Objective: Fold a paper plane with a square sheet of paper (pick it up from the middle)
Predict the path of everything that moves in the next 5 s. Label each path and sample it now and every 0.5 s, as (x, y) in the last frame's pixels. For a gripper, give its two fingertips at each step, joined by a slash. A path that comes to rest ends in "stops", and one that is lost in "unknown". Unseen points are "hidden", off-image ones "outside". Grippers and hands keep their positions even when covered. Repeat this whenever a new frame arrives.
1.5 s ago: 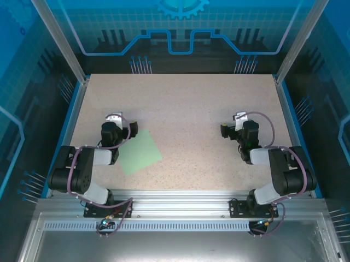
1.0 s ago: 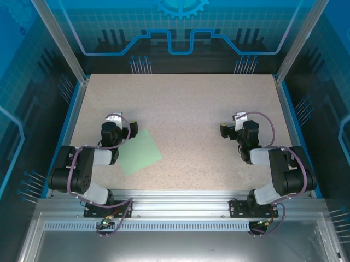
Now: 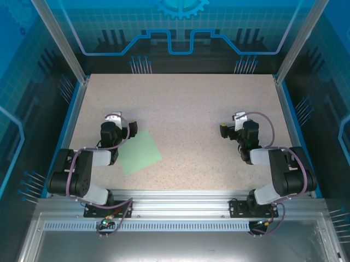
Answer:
light green square paper: (137, 151) (137, 151) (137, 151) (137, 151) (153, 147) (169, 142) (179, 140) (179, 140) (180, 140) (185, 144) (186, 146)
robot's left gripper: (114, 122)/(132, 122) (105, 120)/(122, 113) (131, 141)/(146, 133) (138, 157)/(153, 149) (158, 148)/(174, 144) (180, 146)/(196, 144) (155, 141)/(172, 138) (136, 148)/(153, 143) (135, 144)/(152, 140) (131, 144)/(148, 140) (130, 144)/(148, 141)
robot's right gripper: (224, 124)/(242, 121) (227, 115)/(246, 114) (213, 139)/(228, 140) (203, 149)/(218, 149) (207, 152)/(224, 152) (215, 156)/(232, 158) (193, 146)/(209, 146) (175, 136)/(191, 137) (176, 141)/(191, 144) (179, 147)/(195, 151) (174, 136)/(191, 140)

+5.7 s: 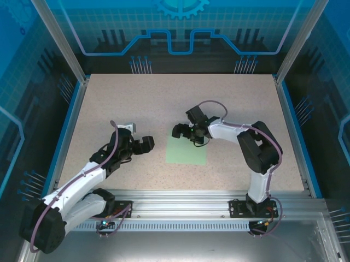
robot's right gripper: (176, 136)/(192, 140) (179, 136)/(197, 138) (182, 138)/(200, 140) (175, 136)/(192, 134) (178, 133)/(197, 129) (173, 141)/(192, 137) (171, 145)/(190, 143) (172, 147)/(191, 144) stops

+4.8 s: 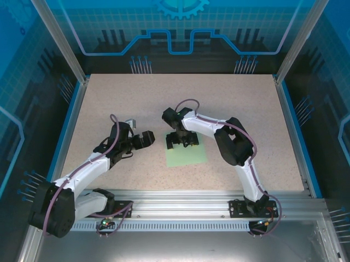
light green square paper: (184, 147) (184, 147) (184, 147) (184, 148) (183, 148) (183, 148) (183, 148) (183, 148) (184, 146) (183, 140) (185, 142)
robot's left gripper: (136, 140)/(152, 136) (136, 141)/(152, 136) (136, 140)/(152, 136) (136, 139)/(152, 135) (136, 138)/(151, 133) (136, 136)/(151, 131) (136, 136)/(151, 131) (136, 136)/(151, 132) (136, 137)/(151, 132) (136, 136)/(151, 132) (145, 135)/(158, 132)
robot's right gripper: (174, 148)/(191, 146) (175, 148)/(190, 146) (176, 148)/(189, 146) (180, 147)/(188, 146) (177, 141)/(183, 142) (171, 139)/(186, 137) (174, 151)/(191, 146) (175, 150)/(190, 147) (183, 148)/(189, 147) (176, 138)/(182, 139) (183, 143)/(194, 146)

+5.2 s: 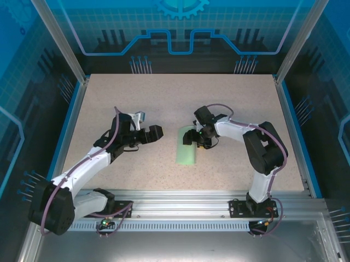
robot's left gripper: (149, 135)/(163, 131) (157, 137)/(171, 134) (158, 136)/(171, 133) (159, 137)/(173, 134) (160, 137)/(173, 133) (163, 137)/(173, 134) (176, 137)/(176, 137) (183, 141)/(183, 141) (184, 145)/(184, 145) stops
robot's right gripper: (186, 144)/(198, 146) (189, 144)/(202, 145) (190, 144)/(202, 146) (190, 145)/(202, 146) (190, 145)/(202, 146) (190, 146)/(203, 146) (190, 146)/(203, 146) (190, 146)/(203, 146) (190, 146)/(203, 146) (190, 144)/(203, 145) (188, 140)/(192, 141)

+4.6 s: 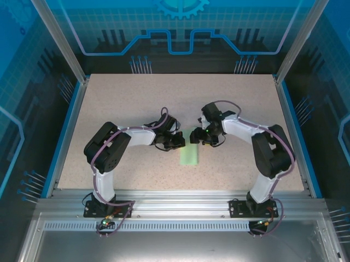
robot's right gripper: (192, 143)/(203, 144) (188, 143)/(192, 144) (190, 146)/(193, 147) (192, 151)/(195, 152) (188, 153)/(191, 153) (190, 157)/(193, 158) (187, 161)/(190, 162) (191, 165)/(194, 166) (194, 151)/(198, 152) (195, 143)/(198, 145) (195, 136)/(199, 137)

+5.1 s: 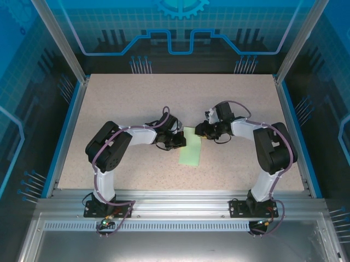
robot's left gripper: (185, 146)/(185, 146) (185, 146)/(185, 146) (185, 146)/(185, 146) (185, 146)/(185, 146) (185, 146)/(185, 146) (185, 146)/(185, 146) (184, 146)/(184, 146) (184, 147)/(184, 147) (184, 147)/(184, 147) (176, 147)/(183, 146) (173, 155)/(180, 153)
robot's right gripper: (195, 134)/(198, 135) (195, 136)/(198, 137) (195, 131)/(198, 132) (197, 128)/(200, 130) (197, 128)/(200, 130) (194, 138)/(197, 139) (193, 152)/(197, 153) (192, 161)/(196, 162) (193, 165)/(198, 166) (195, 151)/(201, 152) (194, 152)/(200, 153)

